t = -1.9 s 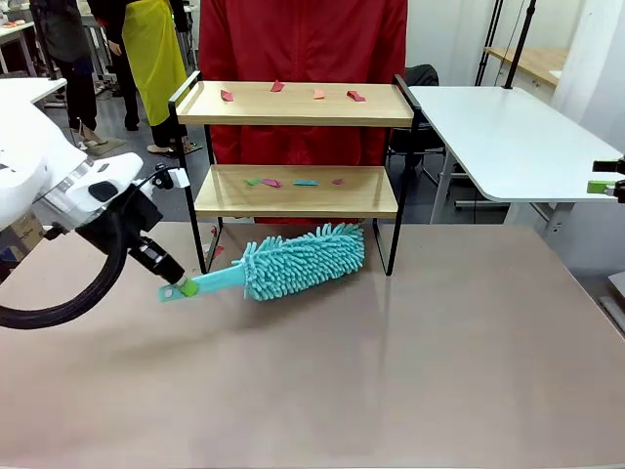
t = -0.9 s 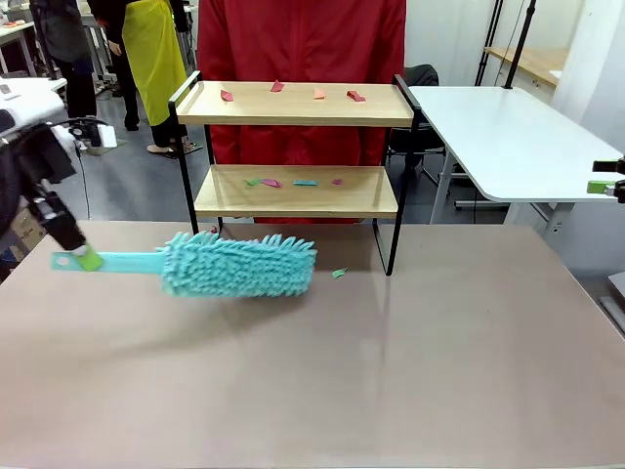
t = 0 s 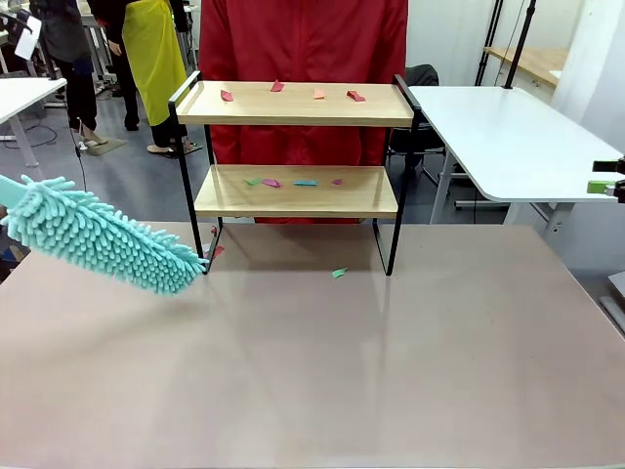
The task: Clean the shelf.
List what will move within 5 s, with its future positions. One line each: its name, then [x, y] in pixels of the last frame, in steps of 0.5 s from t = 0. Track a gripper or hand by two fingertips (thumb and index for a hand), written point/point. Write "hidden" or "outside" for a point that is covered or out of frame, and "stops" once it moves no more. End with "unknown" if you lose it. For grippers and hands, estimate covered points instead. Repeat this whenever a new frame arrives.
turquoise microfiber duster: [82, 229] [75, 226] [76, 227] [77, 227] [77, 227] [77, 227] [77, 227] [77, 227] [99, 193] [165, 104] [256, 18]
human hand: outside outside outside outside [329, 71]/[329, 64] [304, 76]/[300, 80] [304, 77]/[300, 82] [304, 79]/[300, 84] [307, 69]/[305, 73] [321, 70]/[324, 74] [353, 160]/[358, 167]

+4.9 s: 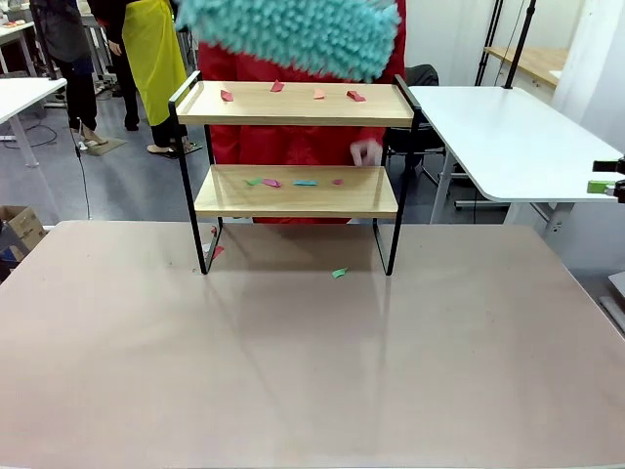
turquoise microfiber duster: [256, 18] hidden hidden [379, 4] [382, 32] [382, 70] [379, 86] [369, 88] [332, 87] [295, 85] [247, 86]
red paper scrap: [227, 96] [227, 96] [227, 96] [227, 96] [227, 96] [227, 96] [227, 96] [227, 96] [227, 96] [227, 96] [214, 96]
red paper scrap: [277, 87] [277, 87] [277, 87] [277, 87] [277, 87] [277, 87] [277, 87] [277, 87] [277, 87] [261, 86] hidden
orange paper scrap: [319, 94] [319, 94] [319, 94] [319, 94] [319, 94] [319, 94] [319, 94] [316, 94] [299, 94] [265, 92] hidden
robot's left gripper: outside outside outside outside [394, 17]/[383, 16] [395, 75]/[385, 73] [385, 111]/[376, 109] [375, 114]/[366, 112] [332, 113]/[323, 112] [285, 106]/[276, 104] [233, 113]/[224, 111]

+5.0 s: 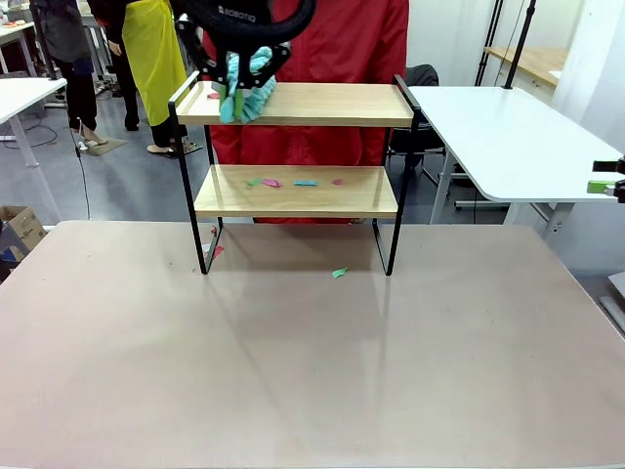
turquoise microfiber duster: [247, 86] [186, 79] [159, 79] [158, 78] [167, 52] [187, 27] [228, 23] [275, 46] [272, 71] [256, 105] [169, 172]
red paper scrap: [214, 96] [143, 189] [149, 239] stops
red paper scrap: hidden [148, 193] [174, 260] stops
robot's left gripper: [233, 113]/[224, 111] [164, 103]/[154, 100] [165, 88]/[154, 85] [166, 94]/[156, 92] [120, 33]/[109, 31] [137, 39]/[128, 38] [138, 50]/[134, 50] [145, 62]/[144, 61] [119, 59]/[122, 57] [112, 72]/[115, 70] [13, 106]/[20, 104]

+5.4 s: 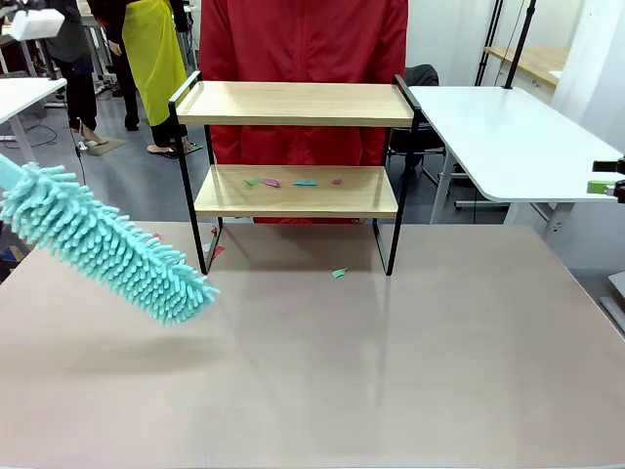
turquoise microfiber duster: [82, 231] [76, 249] [77, 247] [78, 245] [78, 245] [78, 245] [90, 247] [180, 239] [270, 222] [289, 202] [305, 173]
human hand: outside outside outside [300, 165]/[296, 170] [297, 167]/[292, 172] [296, 167]/[292, 172] [296, 167]/[292, 172] [306, 150]/[307, 156] [341, 161]/[348, 167] outside outside
robot's left gripper: outside outside outside outside outside outside outside [37, 178]/[43, 175] [130, 200]/[133, 197] [183, 200]/[182, 197] [229, 175]/[224, 173]

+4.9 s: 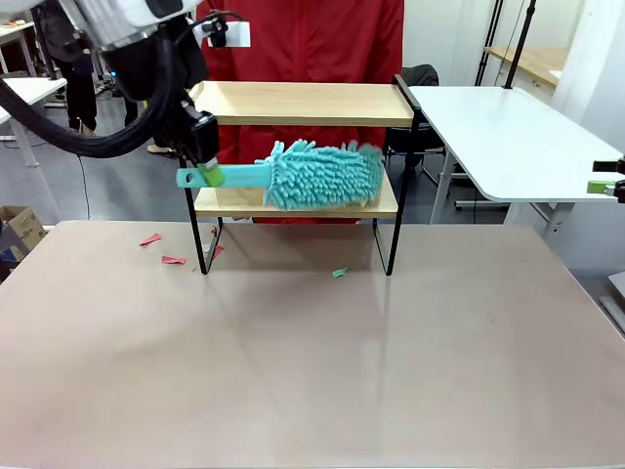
turquoise microfiber duster: [299, 176] [329, 159] [330, 163] [334, 167] [350, 173] [365, 179] [373, 185] [364, 185] [324, 185] [273, 187] [246, 183]
robot's left gripper: [219, 181]/[215, 179] [275, 176]/[269, 175] [291, 184]/[285, 182] [305, 184]/[298, 182] [346, 193]/[338, 192] [372, 208]/[364, 207] [383, 239]/[375, 238] [382, 232]/[374, 232] [337, 233]/[329, 233] [273, 236]/[266, 236] [211, 232]/[204, 231]

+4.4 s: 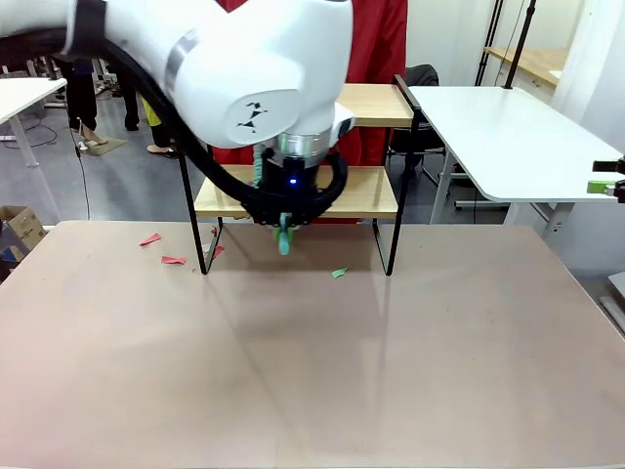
turquoise microfiber duster: [278, 188] [252, 184] [225, 180] [217, 176] [239, 173] [268, 172] [285, 176] [289, 184] [271, 202] [220, 228] [160, 246]
robot's left gripper: [285, 237]/[278, 237] [222, 234]/[215, 233] [215, 214]/[208, 212] [227, 214]/[219, 213] [242, 208]/[234, 207] [235, 205]/[228, 204] [230, 216]/[225, 215] [201, 226]/[199, 224] [161, 221]/[159, 219] [93, 200]/[94, 196] [12, 174]/[16, 170]

